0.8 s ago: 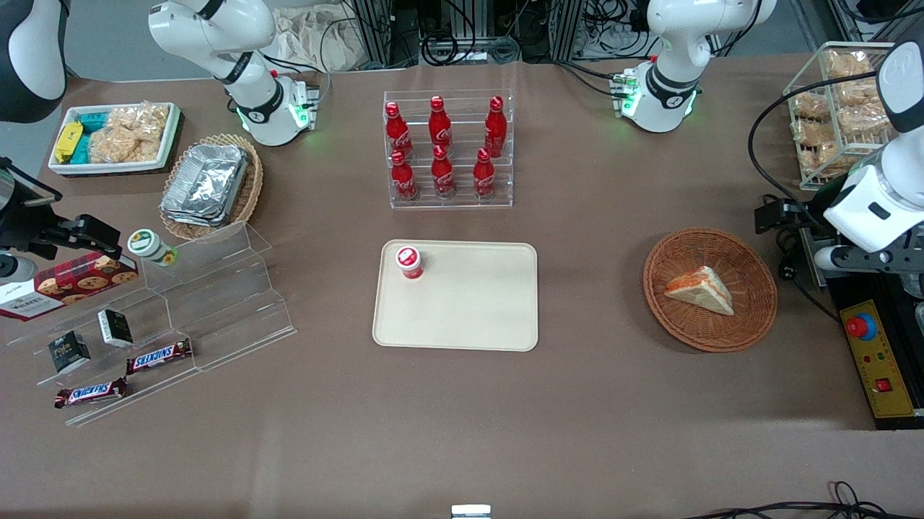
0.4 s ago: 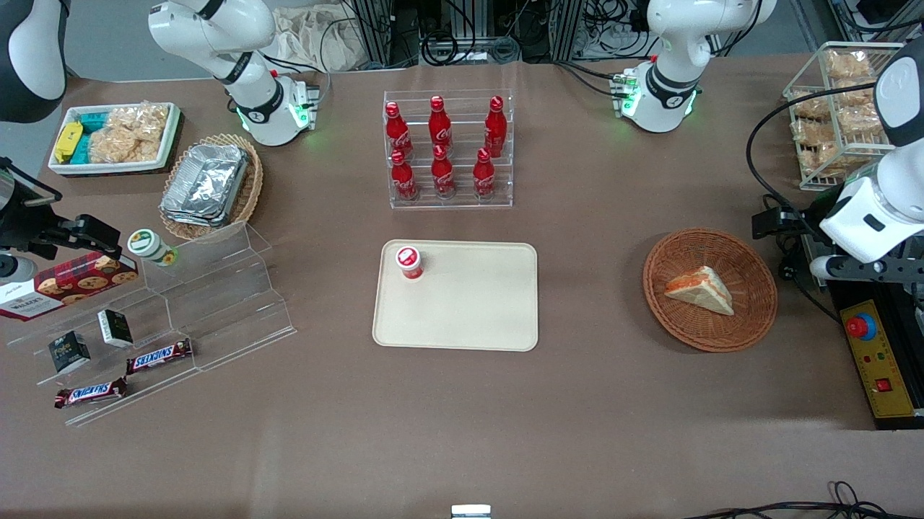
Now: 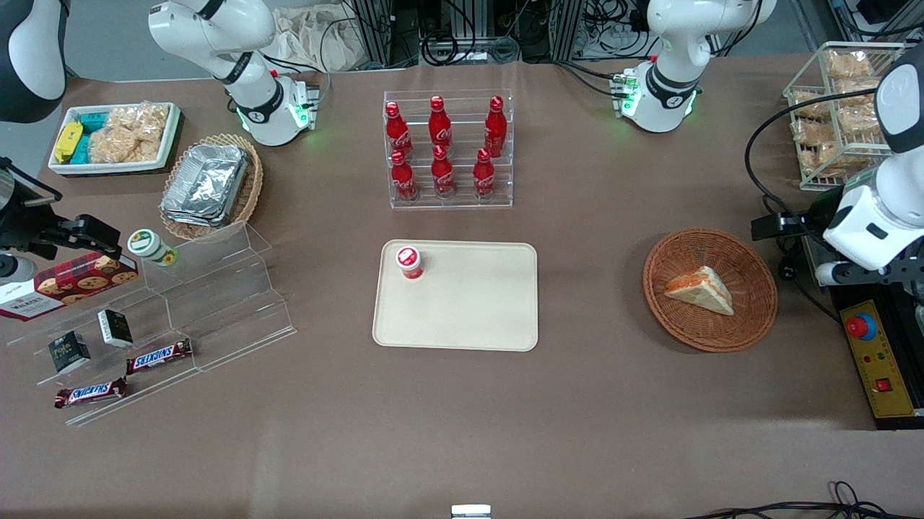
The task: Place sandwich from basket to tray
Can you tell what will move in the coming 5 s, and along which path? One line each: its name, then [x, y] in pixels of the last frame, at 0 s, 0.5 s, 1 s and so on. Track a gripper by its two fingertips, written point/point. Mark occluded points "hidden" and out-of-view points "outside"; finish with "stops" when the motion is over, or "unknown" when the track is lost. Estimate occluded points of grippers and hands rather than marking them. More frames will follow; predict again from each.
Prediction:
triangular wrapped sandwich: [700, 290] [700, 290] [700, 290] [700, 290] [700, 290] [713, 297] [705, 304] [603, 291] hidden hidden hidden
gripper: [756, 243]/[809, 238] [743, 280]/[781, 254] [718, 300]/[739, 268] [704, 300]/[721, 267] [700, 302]/[714, 274] [717, 304]/[723, 293] [714, 302]/[721, 297] [596, 285]/[605, 283] [513, 297]/[520, 296] [499, 298]/[523, 296] [548, 309]/[593, 298]

